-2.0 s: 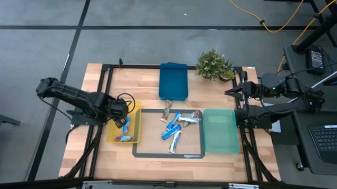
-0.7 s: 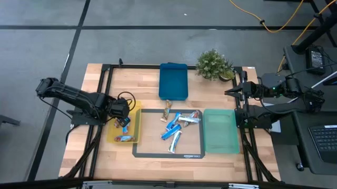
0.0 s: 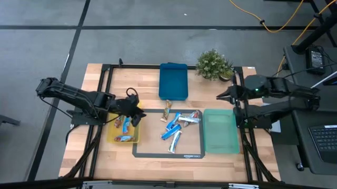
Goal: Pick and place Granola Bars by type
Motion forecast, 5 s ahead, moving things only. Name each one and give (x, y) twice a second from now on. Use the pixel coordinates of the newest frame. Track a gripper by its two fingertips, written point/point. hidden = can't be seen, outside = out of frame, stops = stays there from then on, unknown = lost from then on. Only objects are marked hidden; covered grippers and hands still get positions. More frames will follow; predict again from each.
silver, blue and red granola bar: (189, 119) (189, 119) (189, 119) (189, 119) (189, 118) (188, 115) (185, 106) (183, 96) stops
tan and silver granola bar: (191, 119) (191, 119) (191, 119) (191, 119) (190, 119) (188, 120) (185, 121) stops
robot's left gripper: (144, 112)/(146, 115) (148, 114)/(149, 117) (148, 114)/(149, 117) (149, 114)/(150, 117) (149, 114)/(150, 117) (149, 114)/(150, 116) (149, 113)/(150, 116) (155, 112)/(155, 115) (159, 97)/(160, 102) (161, 92)/(163, 102) (174, 91)/(177, 102)
robot's right gripper: (216, 99)/(216, 98) (203, 108)/(202, 102) (198, 115)/(196, 108) (196, 117)/(195, 111) (197, 118)/(195, 113) (197, 114)/(197, 113) (190, 101)/(190, 99) (190, 96)/(191, 94) (182, 97)/(182, 95) stops

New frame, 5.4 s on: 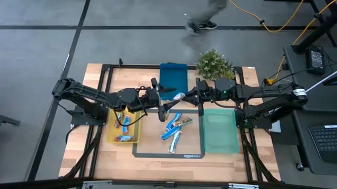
silver, blue and red granola bar: (183, 97) (182, 97) (181, 98) (180, 98) (161, 108) (141, 120) (129, 129) (128, 129) (129, 128) stops
robot's left gripper: (177, 89)/(180, 100) (178, 93)/(179, 98) (179, 97)/(179, 98) (179, 98)/(179, 100) (169, 106)/(169, 108) (153, 113)/(153, 114) (132, 126)/(132, 127) (128, 123)/(129, 123) (131, 121)/(132, 122) (136, 122)/(137, 122) (134, 119)/(136, 120)
robot's right gripper: (180, 98)/(180, 97) (180, 99)/(180, 97) (182, 104)/(181, 101) (186, 102)/(186, 92) (203, 97)/(204, 89) (215, 89)/(216, 82) stops

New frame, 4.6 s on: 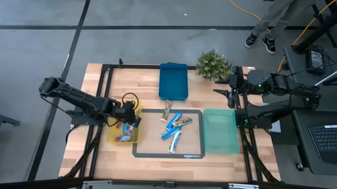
tan and silver granola bar: (183, 122) (183, 122) (183, 122) (183, 122) (183, 122) (183, 122) (183, 122) (183, 122) (183, 122) (183, 121) (186, 110)
robot's left gripper: (135, 121)/(136, 121) (134, 118)/(136, 119) (132, 118)/(136, 120) (135, 113)/(138, 115) (142, 101)/(145, 105) stops
robot's right gripper: (214, 90)/(215, 83) (213, 90)/(215, 83) (213, 90)/(214, 83) (211, 98)/(211, 91) (200, 107)/(198, 100) (194, 118)/(191, 110) (189, 126)/(186, 118) (186, 127)/(183, 119) (185, 124)/(183, 118) (184, 122)/(184, 120) (188, 110)/(188, 109)

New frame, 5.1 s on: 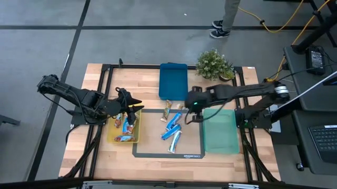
tan and silver granola bar: (186, 107) (205, 103) (224, 99) (227, 108) (223, 124) (222, 127) (221, 129) stops
robot's right gripper: (189, 108)/(189, 107) (199, 100)/(200, 99) (224, 102)/(225, 101) (230, 111)/(230, 109) (225, 127)/(226, 125) (225, 130)/(226, 129) (223, 132)/(224, 129) (221, 130)/(222, 125) (210, 121)/(210, 115) (192, 115)/(189, 110) (182, 114)/(179, 109)

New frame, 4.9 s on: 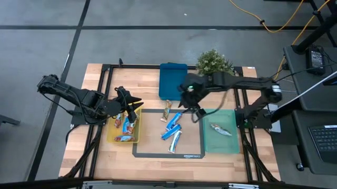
tan and orange granola bar: (166, 111) (166, 111) (166, 111) (166, 111) (166, 111) (166, 111) (166, 109) (168, 100) (177, 96) (201, 94) (225, 96)
robot's right gripper: (183, 113)/(179, 108) (177, 116)/(173, 111) (169, 115)/(165, 111) (168, 117)/(164, 111) (169, 118)/(164, 113) (166, 116)/(164, 114) (163, 113)/(163, 113) (170, 102)/(170, 101) (177, 105)/(177, 104) (203, 100)/(203, 99) (221, 96)/(221, 96)

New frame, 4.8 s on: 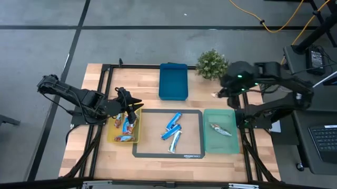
tan and orange granola bar: (222, 94) (230, 98) (220, 124) (221, 129) (220, 137) (220, 142) (219, 144) stops
robot's right gripper: (218, 97)/(218, 96) (224, 101)/(224, 100) (217, 125)/(217, 124) (219, 127)/(219, 126) (217, 136)/(217, 135) (217, 145)/(218, 144) (218, 144)/(218, 144) (217, 146)/(220, 141) (216, 143)/(217, 137) (206, 135)/(204, 128) (196, 116)/(193, 109)

